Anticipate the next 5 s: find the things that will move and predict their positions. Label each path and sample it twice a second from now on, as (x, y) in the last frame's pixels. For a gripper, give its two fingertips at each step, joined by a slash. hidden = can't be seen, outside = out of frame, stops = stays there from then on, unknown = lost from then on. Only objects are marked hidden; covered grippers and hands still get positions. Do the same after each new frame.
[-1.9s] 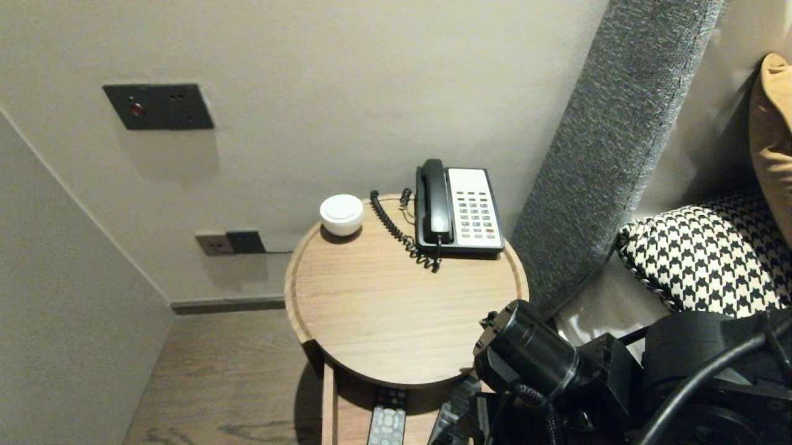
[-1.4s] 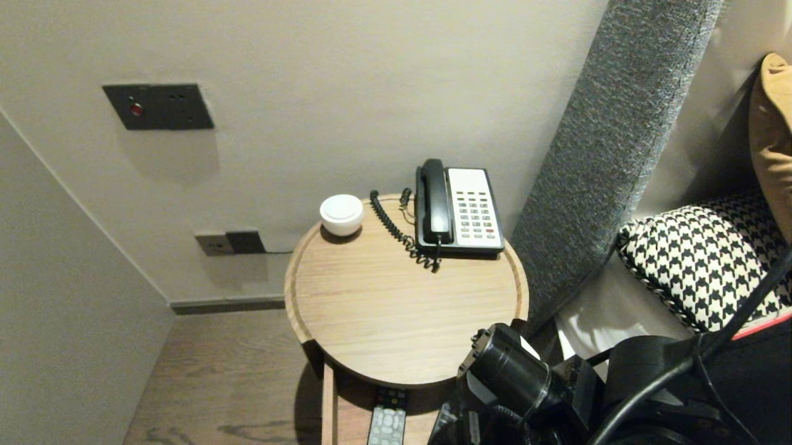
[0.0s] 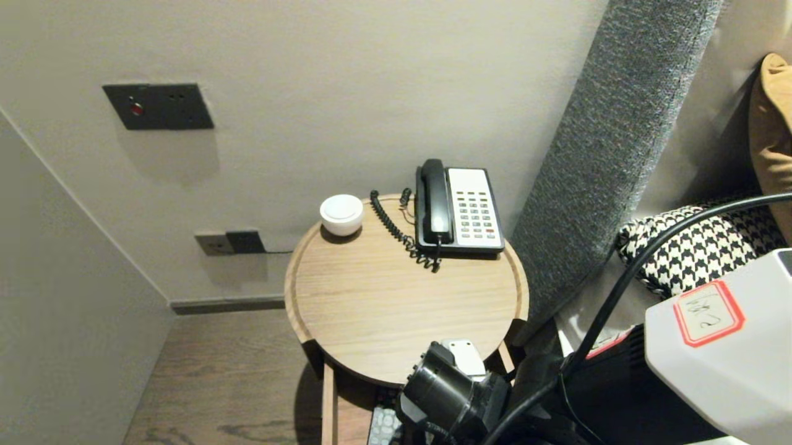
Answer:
robot's right gripper: (421, 427)/(489, 421) (422, 427)/(490, 420) (427, 425)/(495, 417) (428, 427)/(496, 417) (445, 424)/(479, 419) (449, 408)/(482, 406) (455, 391)/(489, 393) (447, 400)/(482, 404) (444, 409)/(479, 416) (443, 420)/(478, 428) (447, 426)/(484, 435)

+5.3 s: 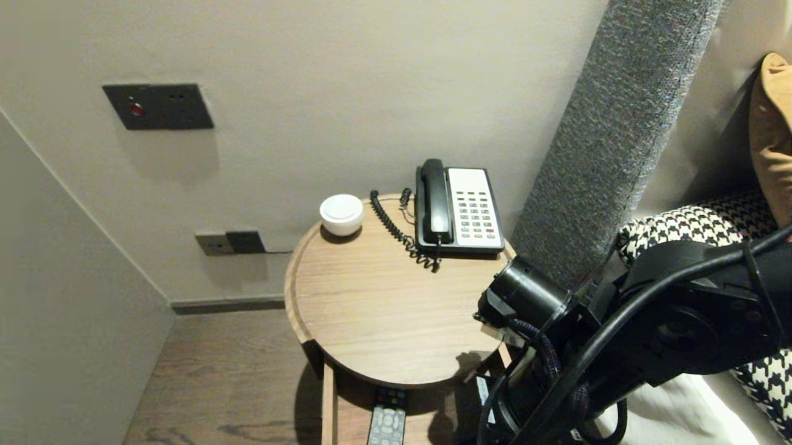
black remote control: hidden hidden hidden hidden hidden (525, 346) (489, 308) (466, 318) (462, 333) stops
robot's right gripper: (460, 442)/outside outside outside outside (506, 402)/(544, 411) (492, 293)/(526, 309) (472, 277)/(504, 289) (454, 298)/(486, 308) (452, 308)/(484, 318) (448, 307)/(485, 318) (441, 292)/(497, 311)

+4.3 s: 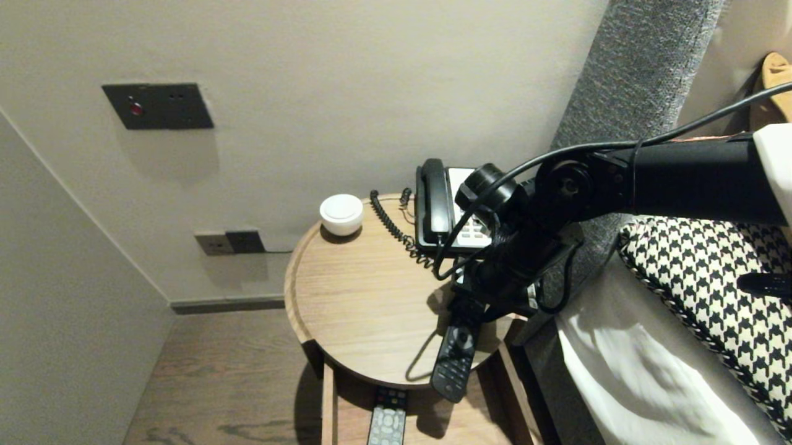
robot's right gripper: (452, 308)/(483, 317) (442, 300)/(493, 315) (464, 290)/(506, 305) (532, 364)/(535, 364) outside outside outside/(459, 439) (381, 442)/(452, 428) (375, 429)/(451, 424) (375, 424)/(454, 420) (380, 414)/(460, 413)

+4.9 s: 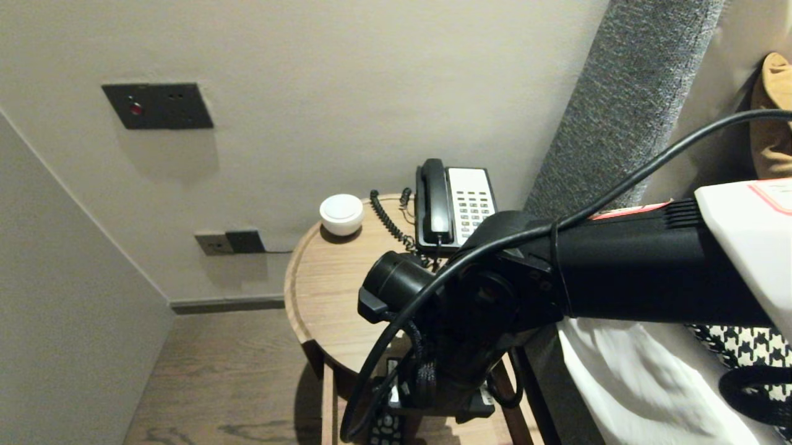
robot's right gripper: (379, 415)/(459, 414) (376, 409)/(457, 409) (376, 419)/(454, 417) (378, 425)/(455, 424) (375, 431)/(452, 428) (377, 441)/(454, 437) (378, 444)/(456, 439) outside/(456, 444) outside/(449, 443) outside/(425, 442) outside/(426, 441)

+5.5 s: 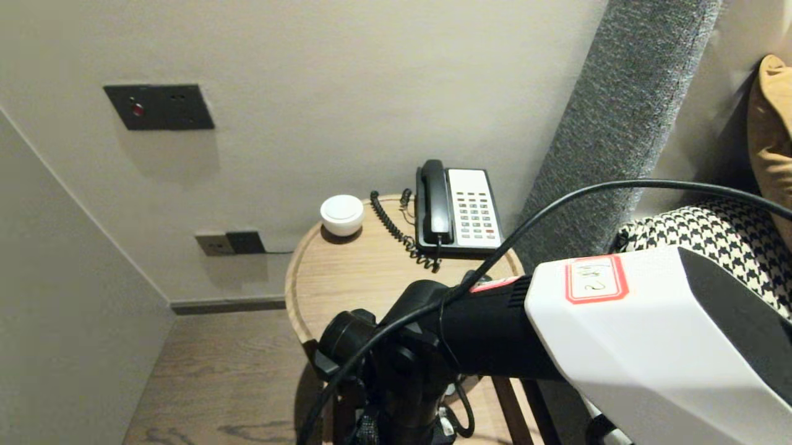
robot's right gripper: outside/(442, 443) outside/(446, 439) outside/(450, 439) outside outside/(451, 431) (368, 437)/(442, 418) (362, 433)/(434, 412) (362, 425)/(432, 406) (373, 423)/(439, 406) (386, 421)/(453, 404) (385, 420)/(453, 404)

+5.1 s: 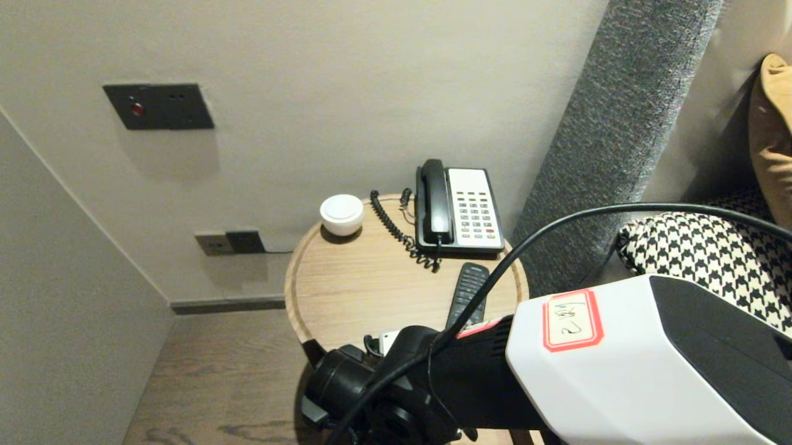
robot's right gripper: (382, 420)/(450, 406) (374, 435)/(445, 426) (371, 436)/(442, 429) (373, 437)/(439, 429) (388, 434)/(424, 430) (387, 424)/(423, 421) (393, 419)/(429, 421) (393, 421)/(430, 429) (404, 427)/(442, 438) (407, 417)/(444, 427) (417, 418)/(455, 428)

